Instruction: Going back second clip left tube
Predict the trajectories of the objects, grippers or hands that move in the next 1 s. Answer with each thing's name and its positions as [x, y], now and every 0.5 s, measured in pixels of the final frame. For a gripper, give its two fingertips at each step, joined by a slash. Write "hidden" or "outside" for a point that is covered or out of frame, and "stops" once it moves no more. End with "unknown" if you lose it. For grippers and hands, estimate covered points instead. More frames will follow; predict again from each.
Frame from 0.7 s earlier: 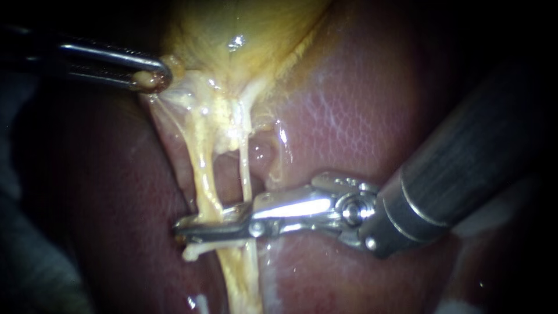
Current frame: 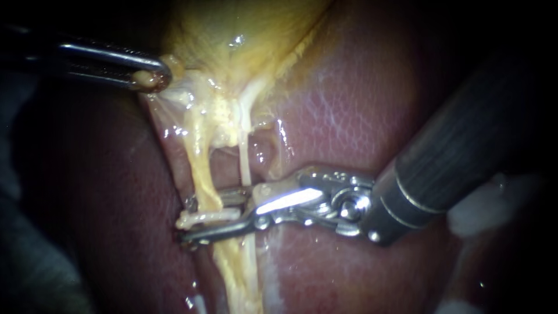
right gripper: [188, 205]/[180, 240] [236, 189]/[219, 241] [314, 147]/[311, 207]

